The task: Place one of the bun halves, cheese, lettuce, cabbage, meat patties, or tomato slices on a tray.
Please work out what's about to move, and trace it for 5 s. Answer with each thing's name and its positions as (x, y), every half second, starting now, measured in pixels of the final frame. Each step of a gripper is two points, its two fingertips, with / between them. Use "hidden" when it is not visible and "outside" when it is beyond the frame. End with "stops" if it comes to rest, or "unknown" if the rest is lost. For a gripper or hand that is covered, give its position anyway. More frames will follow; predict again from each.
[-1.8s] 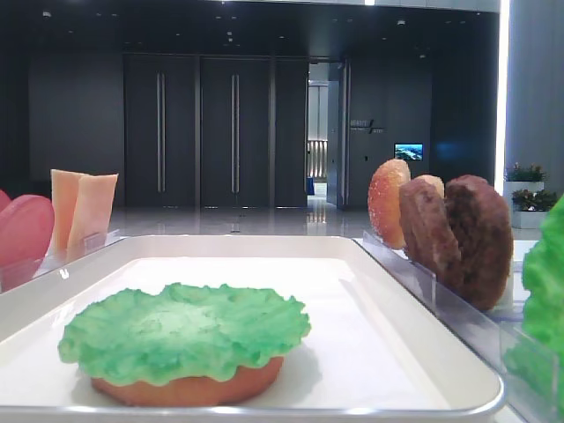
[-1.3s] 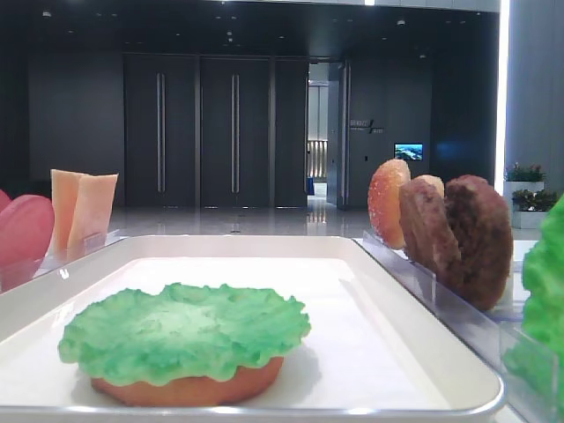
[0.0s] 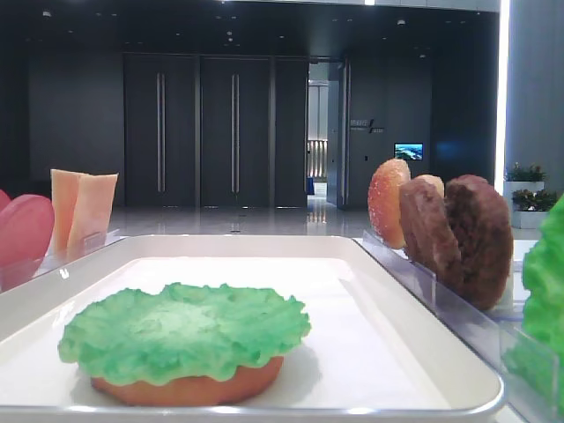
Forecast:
black robot gripper: outside outside outside outside (68, 131)/(0, 132) (88, 155)/(0, 155) (85, 195)/(7, 193) (80, 216)/(5, 212) (73, 225)/(3, 220) (67, 225)/(5, 220) (67, 226)/(5, 221)

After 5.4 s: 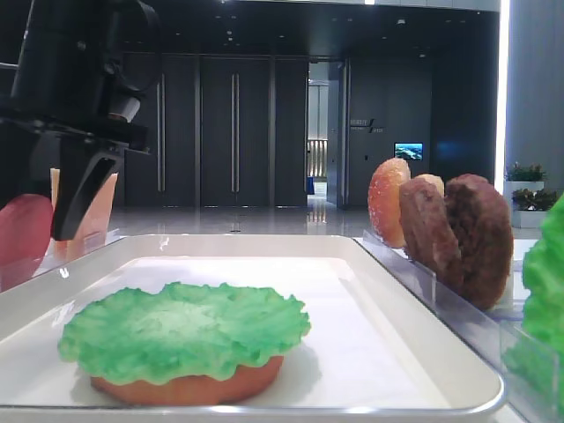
red tomato slice: (20, 244) (21, 244) (22, 243) (23, 242) (35, 226) (50, 205) (65, 140) (109, 97) (149, 60) (152, 89) (161, 128)
black robot gripper: (62, 239)/(2, 234) (44, 234)/(10, 231) (31, 231)/(17, 229) (34, 232)/(21, 230) (45, 209)/(31, 208) (60, 180)/(43, 178) (71, 115)/(54, 115) (112, 70)/(95, 73) (150, 30)/(132, 38) (149, 56)/(128, 66) (152, 90)/(130, 105)

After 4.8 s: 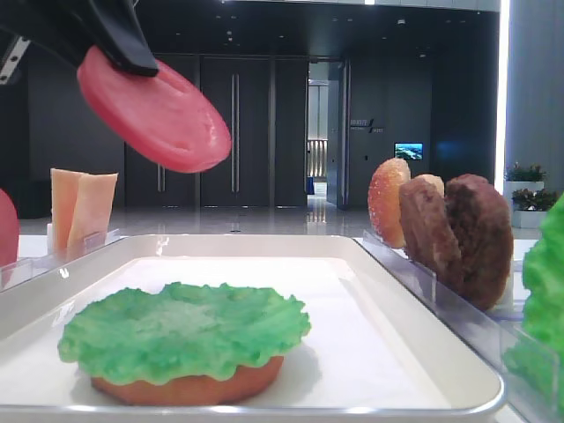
red tomato slice: (154, 109) (177, 166) (194, 207) (204, 239) (209, 265) (221, 286) (212, 298) (206, 307) (202, 315) stops
black robot gripper: (148, 73)/(125, 85) (162, 127)/(140, 144) (177, 168)/(155, 187) (186, 199)/(164, 219) (191, 224)/(169, 246) (200, 248)/(178, 269) (188, 264)/(168, 288) (173, 234)/(137, 278) (145, 189)/(94, 249) (44, 82)/(4, 137) outside

